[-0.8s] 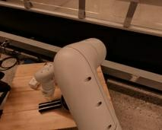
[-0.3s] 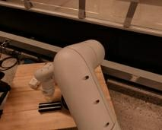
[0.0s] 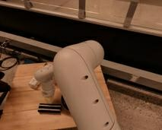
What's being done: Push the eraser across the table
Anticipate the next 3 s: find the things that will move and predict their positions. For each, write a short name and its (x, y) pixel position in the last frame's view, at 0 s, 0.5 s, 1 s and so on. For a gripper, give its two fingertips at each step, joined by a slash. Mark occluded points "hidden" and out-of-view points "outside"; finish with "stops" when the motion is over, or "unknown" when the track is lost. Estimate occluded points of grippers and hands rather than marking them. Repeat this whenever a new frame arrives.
black eraser with white stripes: (50, 108) (50, 108) (49, 109) (49, 110) (49, 111) (49, 113) (49, 115)
robot's right gripper: (49, 104)/(50, 103) (50, 105)/(50, 104) (49, 105)/(50, 104) (50, 106)/(51, 105) (51, 107)/(51, 106) (52, 109)/(52, 108) (52, 111)/(53, 111)

